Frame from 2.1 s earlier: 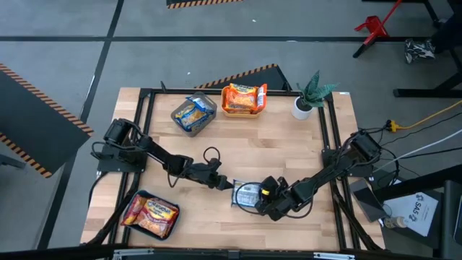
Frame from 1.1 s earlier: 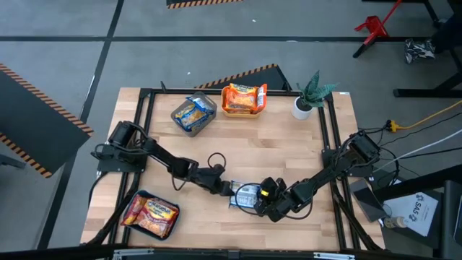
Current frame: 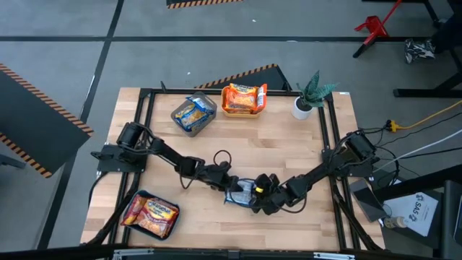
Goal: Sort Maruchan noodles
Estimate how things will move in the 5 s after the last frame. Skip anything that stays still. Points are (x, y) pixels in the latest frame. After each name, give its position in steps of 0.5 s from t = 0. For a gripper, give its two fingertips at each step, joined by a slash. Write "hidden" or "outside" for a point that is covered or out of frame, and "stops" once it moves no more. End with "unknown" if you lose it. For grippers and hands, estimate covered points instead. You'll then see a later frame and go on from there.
blue noodle packet: (240, 193) (241, 191) (237, 157) (206, 135) (182, 118) (181, 117) stops
robot's left gripper: (237, 189)/(242, 190) (240, 188)/(242, 189) (236, 156)/(237, 159) (193, 107)/(195, 112) (184, 115)/(183, 119) (190, 112)/(189, 116) (191, 105)/(190, 109) (188, 103)/(187, 108) (191, 111)/(189, 117) (188, 109)/(187, 114) (187, 108)/(186, 113)
robot's right gripper: (250, 190)/(250, 190) (259, 186)/(259, 186) (269, 180)/(269, 180) stops

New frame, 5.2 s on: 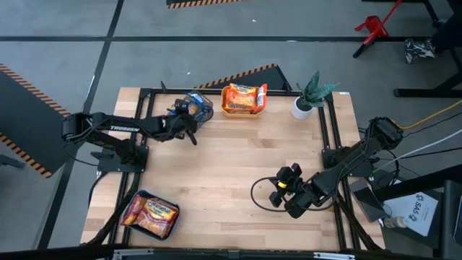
robot's left gripper: (188, 109)/(187, 115) (187, 111)/(186, 117) (186, 113)/(184, 124) (182, 125)/(182, 137) (190, 127)/(190, 138) (174, 126)/(172, 137) (180, 136)/(179, 146) (181, 144)/(180, 153) (183, 140)/(183, 149) (181, 134)/(183, 143) (181, 134)/(183, 143)
robot's right gripper: (269, 179)/(269, 179) (269, 180)/(269, 180) (269, 181)/(269, 181) (267, 180)/(267, 180) (255, 174)/(255, 174) (283, 119)/(283, 119) (286, 129)/(286, 129) (287, 131)/(287, 131) (292, 130)/(292, 130) (290, 134)/(290, 134) (290, 134)/(290, 134)

